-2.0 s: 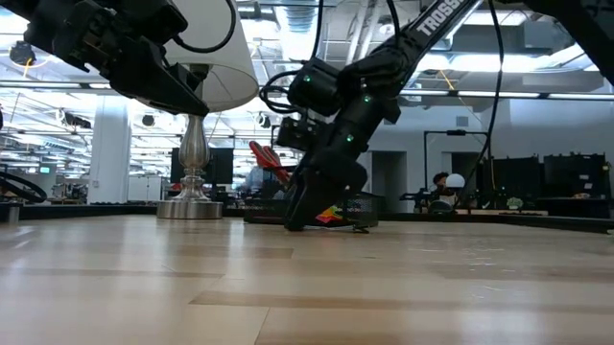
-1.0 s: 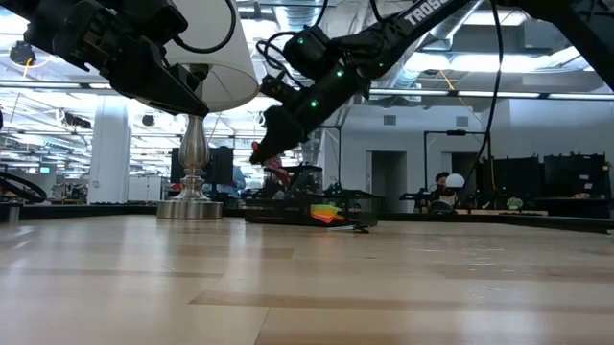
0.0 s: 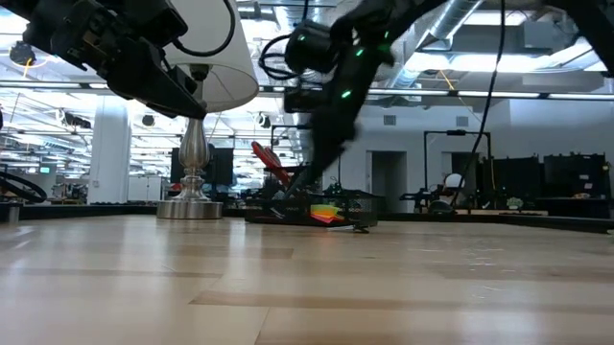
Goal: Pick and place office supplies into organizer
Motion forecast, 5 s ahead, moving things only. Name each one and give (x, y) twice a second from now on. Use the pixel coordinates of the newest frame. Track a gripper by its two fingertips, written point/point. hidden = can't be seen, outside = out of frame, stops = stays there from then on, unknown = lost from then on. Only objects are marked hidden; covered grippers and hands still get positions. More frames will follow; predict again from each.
black binder clip: (353, 229) (353, 229) (353, 229) (353, 229) (353, 229) (353, 229) (351, 228) (256, 158) (272, 196) hidden hidden
robot's left gripper: (204, 115)/(196, 110) (205, 120)/(196, 113) (204, 127)/(196, 120) (205, 131)/(197, 125) (205, 131)/(196, 125) (205, 130)/(197, 124) (205, 130)/(197, 124) (207, 125)/(198, 117) (206, 119)/(196, 111) (206, 118)/(197, 110) (170, 26)/(157, 12)
robot's right gripper: (304, 184)/(305, 181) (356, 163)/(351, 165) (361, 179)/(361, 181) (351, 192)/(355, 194) (367, 221)/(368, 218) (364, 242)/(365, 238) (357, 238)/(356, 236) (251, 157)/(258, 158) (281, 185)/(292, 184) (290, 173)/(301, 172) (339, 48)/(343, 54)

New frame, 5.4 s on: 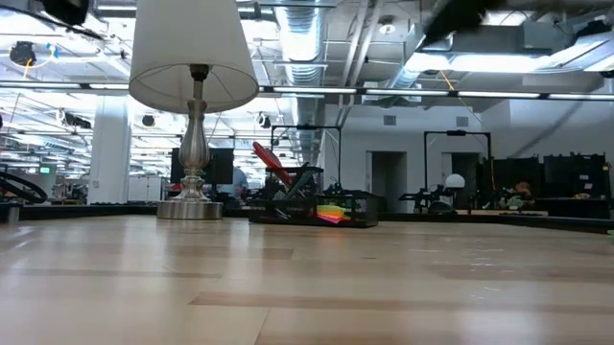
robot's left gripper: outside outside outside (99, 27)/(72, 15) (96, 100)/(71, 93) (105, 104)/(82, 98) stops
robot's right gripper: (421, 30)/(420, 40) (462, 37)/(453, 51) (473, 74)/(463, 86) (477, 94)/(468, 105) stops

